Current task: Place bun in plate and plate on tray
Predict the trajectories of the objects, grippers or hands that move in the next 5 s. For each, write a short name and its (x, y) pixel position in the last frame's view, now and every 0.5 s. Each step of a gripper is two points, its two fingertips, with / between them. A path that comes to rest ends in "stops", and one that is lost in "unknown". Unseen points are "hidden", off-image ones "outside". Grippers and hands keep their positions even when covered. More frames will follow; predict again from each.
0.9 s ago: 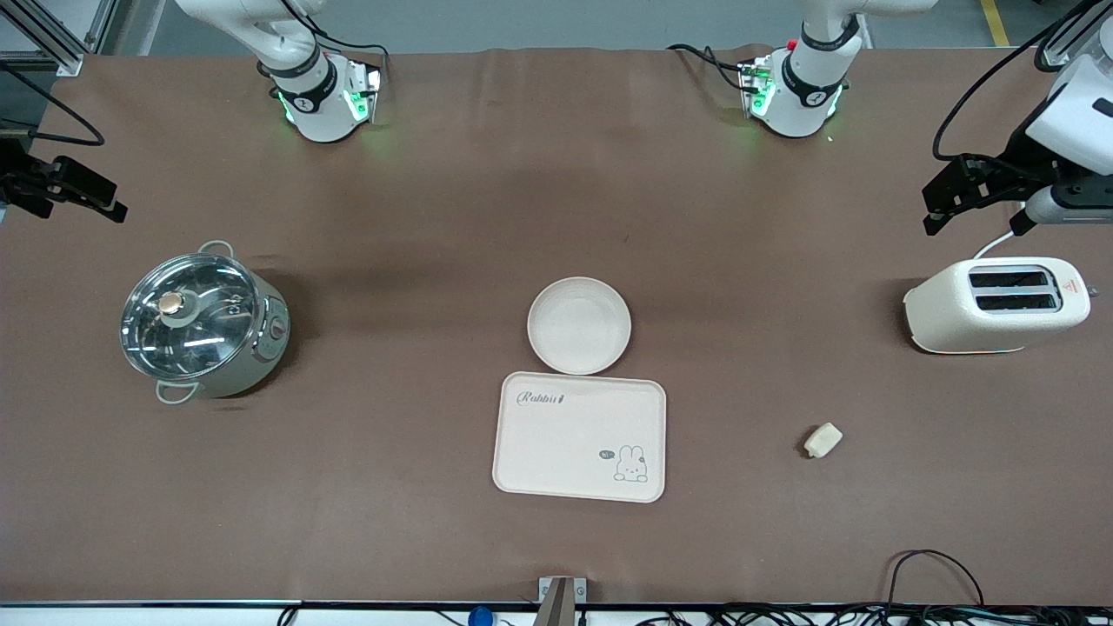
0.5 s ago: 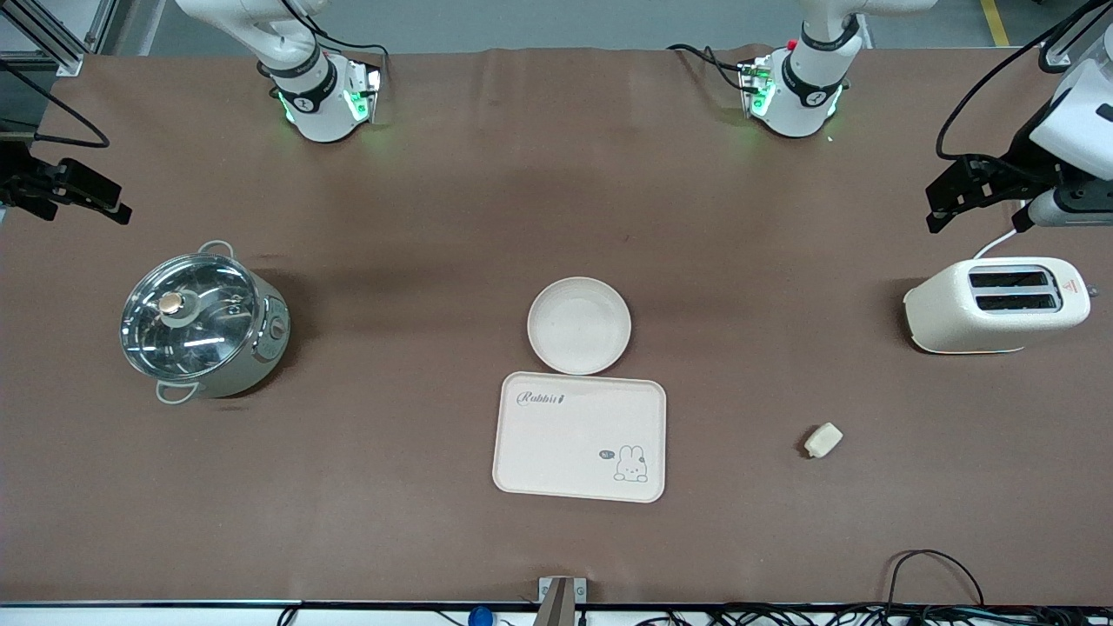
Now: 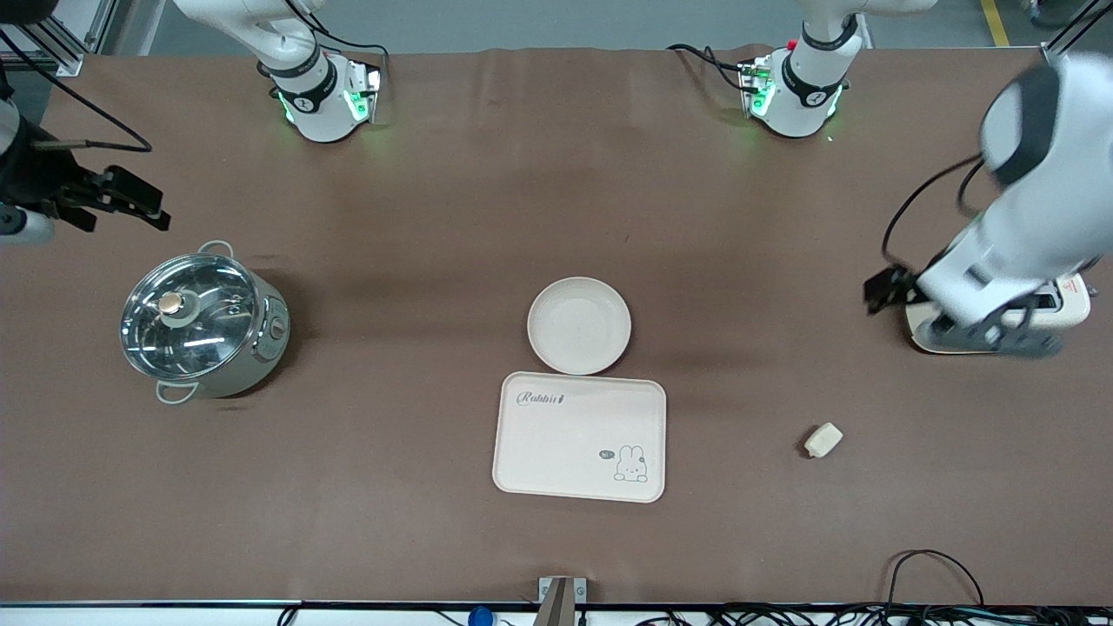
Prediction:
small pale bun: (823, 440) (823, 440) (823, 440) (823, 440) (823, 440) (786, 434) hidden hidden hidden hidden (593, 386)
round cream plate: (579, 325) (579, 325) (579, 325) (579, 325) (579, 325) (579, 325) (580, 324) (581, 323) (581, 323) (583, 335) (587, 365)
robot's left gripper: (872, 310)/(939, 318) (801, 396)/(849, 422) (820, 421)/(863, 451) (801, 427)/(843, 459) (807, 437)/(831, 454) (784, 437)/(790, 441) (684, 401)/(690, 402) (600, 351)/(608, 350) (582, 348)/(617, 342) (600, 363)/(647, 356) (769, 357)/(829, 359)
robot's right gripper: (98, 227)/(166, 225) (269, 328)/(318, 328) (408, 344)/(450, 346) (483, 325)/(524, 326) (506, 315)/(547, 317) (524, 316)/(542, 316) (534, 318)/(536, 318) (534, 319)/(536, 319) (534, 320)/(536, 320) (535, 323)/(537, 323) (536, 356)/(538, 356)

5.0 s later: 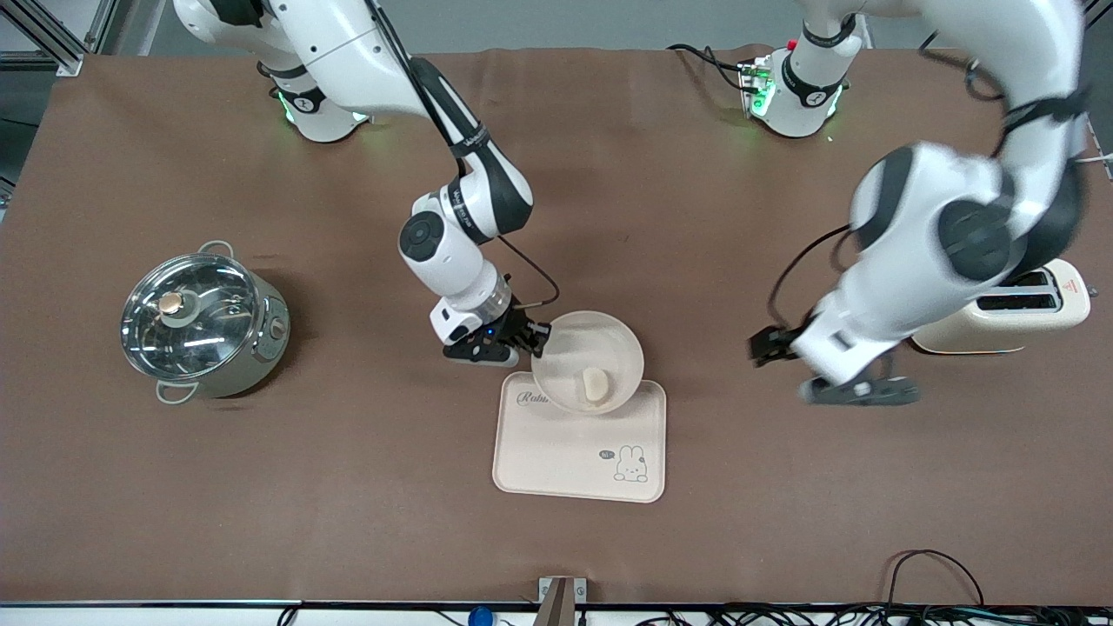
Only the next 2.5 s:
small pale bun: (595, 383) (567, 452) (575, 468) stops
round cream plate: (588, 362) (564, 428) (570, 443) stops
robot's left gripper: (758, 361)/(818, 362) (882, 258)/(956, 263) (917, 232)/(995, 232) (931, 233)/(1009, 232) stops
robot's right gripper: (536, 353)/(538, 353) (514, 414)/(516, 415) (522, 424)/(530, 427) (499, 413)/(536, 423) (380, 400)/(429, 406) (152, 351)/(213, 355)

